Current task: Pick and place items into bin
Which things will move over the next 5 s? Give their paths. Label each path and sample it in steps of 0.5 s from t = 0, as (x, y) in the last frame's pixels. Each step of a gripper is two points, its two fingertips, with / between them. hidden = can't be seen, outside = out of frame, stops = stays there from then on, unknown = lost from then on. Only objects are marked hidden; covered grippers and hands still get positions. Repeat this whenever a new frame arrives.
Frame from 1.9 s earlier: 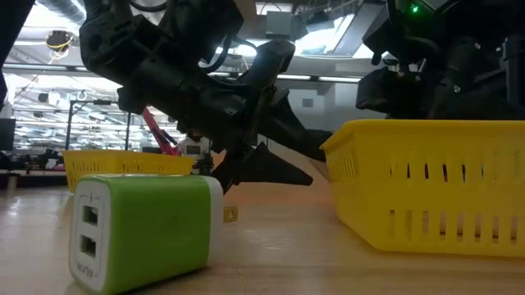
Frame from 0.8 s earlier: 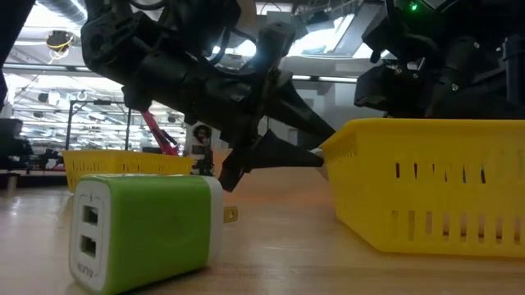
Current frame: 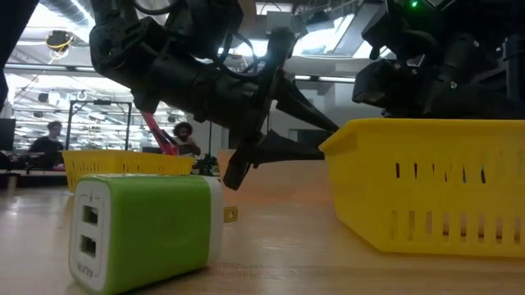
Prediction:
small white box: hidden (335, 166) (337, 170) (314, 147) (291, 124) (268, 102) (271, 102) (274, 103) (276, 104) (278, 134) hidden
robot's left gripper: (325, 154)/(337, 131) (322, 162)/(335, 139) (316, 173)/(326, 157) (324, 156)/(327, 151) (316, 100)/(319, 95) (256, 83)/(259, 80) (250, 85)/(252, 82) (260, 86)/(262, 83) (262, 96)/(264, 92) (263, 125)/(265, 122) (262, 130)/(270, 118)
robot's right gripper: (378, 202)/(378, 202) (373, 199)/(373, 199) (369, 196)/(369, 196) (368, 179)/(368, 179) (376, 111)/(376, 111) (377, 100)/(377, 100) (369, 101)/(369, 101) (365, 104)/(365, 104) (357, 108)/(357, 108) (350, 114)/(350, 114) (351, 116)/(351, 116)

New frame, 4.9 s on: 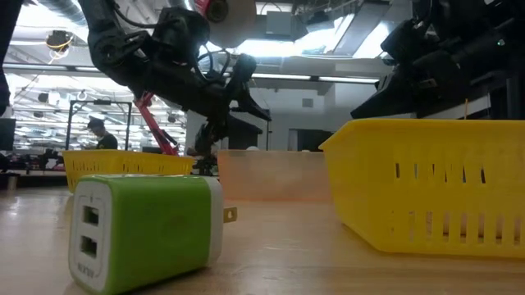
robot's left gripper: (263, 129)/(270, 119) (270, 117)/(277, 107) (280, 77)/(282, 73) (240, 52)/(240, 52) (200, 72)/(199, 72) (201, 72)/(200, 72) (201, 71)/(201, 71) (205, 65)/(205, 65) stops
robot's right gripper: (351, 116)/(351, 116) (351, 117)/(351, 117) (351, 116)/(351, 116) (346, 105)/(346, 105) (343, 106)/(343, 106) (351, 128)/(351, 128) (368, 132)/(368, 132) (376, 153)/(380, 153) (382, 177)/(385, 175) (389, 194)/(392, 192) (390, 201)/(391, 200)

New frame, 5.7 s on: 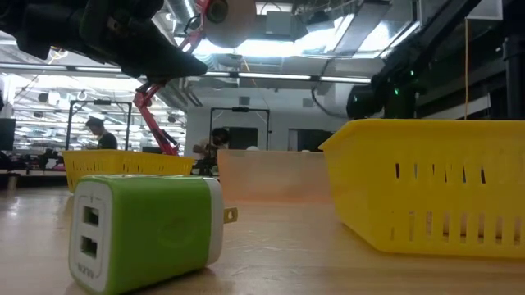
coiled white cable: hidden hidden hidden hidden (352, 22) (338, 27) (330, 24) (330, 24) (331, 24) (331, 29) (331, 29)
robot's left gripper: (206, 70)/(206, 69) (206, 69)/(206, 69) (208, 65)/(208, 65) (210, 57)/(210, 57) (213, 44)/(212, 43) (216, 25)/(215, 23) (252, 38)/(249, 24) (284, 10)/outside (312, 17)/outside (332, 10)/outside (336, 7)/(336, 6)
robot's right gripper: (391, 190)/(391, 190) (380, 147)/(380, 147) (354, 87)/(354, 87) (343, 35)/(342, 36) (346, 28)/(345, 29) (329, 34)/(328, 35) (322, 29)/(321, 29) (322, 29)/(322, 30) (322, 29)/(322, 30) (322, 38)/(322, 39) (322, 40)/(322, 40)

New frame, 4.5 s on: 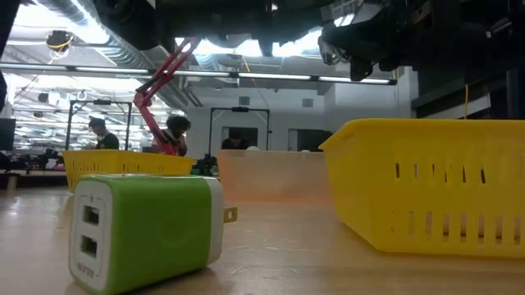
coiled white cable: (331, 29) (331, 29) (331, 34) (317, 30) (250, 28) (196, 41) (162, 56) (132, 75) (123, 97) (129, 116) (143, 143)
robot's left gripper: (332, 10)/outside (336, 7)/(336, 6) (336, 11)/(337, 10) (325, 9)/(326, 8) outside (204, 15)/(203, 14) (169, 40)/(168, 39) (151, 64)/(151, 63) (141, 102)/(142, 101) (145, 116)/(146, 115) (144, 148)/(146, 147)
robot's right gripper: (322, 38)/(322, 39) (322, 40)/(322, 40) (324, 40)/(320, 44) (326, 44)/(319, 55) (329, 40)/(320, 52) (338, 44)/(337, 45) (339, 48)/(339, 48) (339, 49)/(339, 49) (340, 59)/(340, 59) (344, 74)/(344, 74) (344, 86)/(344, 86)

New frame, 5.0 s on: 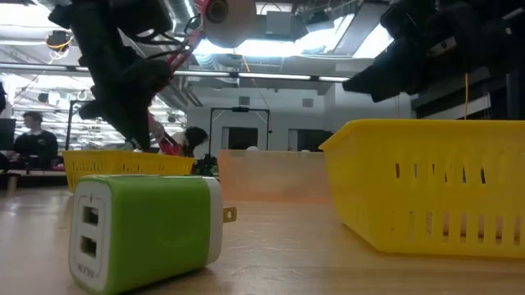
robot's left gripper: (144, 148)/(146, 147) (148, 150)/(152, 148) (148, 148)/(154, 145) (164, 99)/(164, 95) (164, 74)/(162, 73) (122, 15)/(122, 14) outside outside outside outside outside
robot's right gripper: (344, 86)/(344, 86) (335, 109)/(335, 109) (334, 105)/(334, 105) (332, 100)/(332, 100) (328, 87)/(328, 87) (328, 85)/(328, 85) (326, 75)/(326, 76) (326, 76)/(326, 76) (326, 79)/(326, 79) (326, 80)/(326, 80) (331, 98)/(331, 98)

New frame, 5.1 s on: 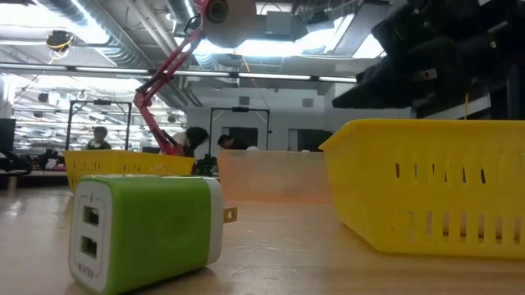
coiled black cable: hidden hidden hidden hidden (2, 20) hidden hidden (20, 29) (41, 4) (77, 5) (111, 23)
robot's left gripper: outside outside outside outside outside outside outside outside outside outside (158, 26)/(160, 25)

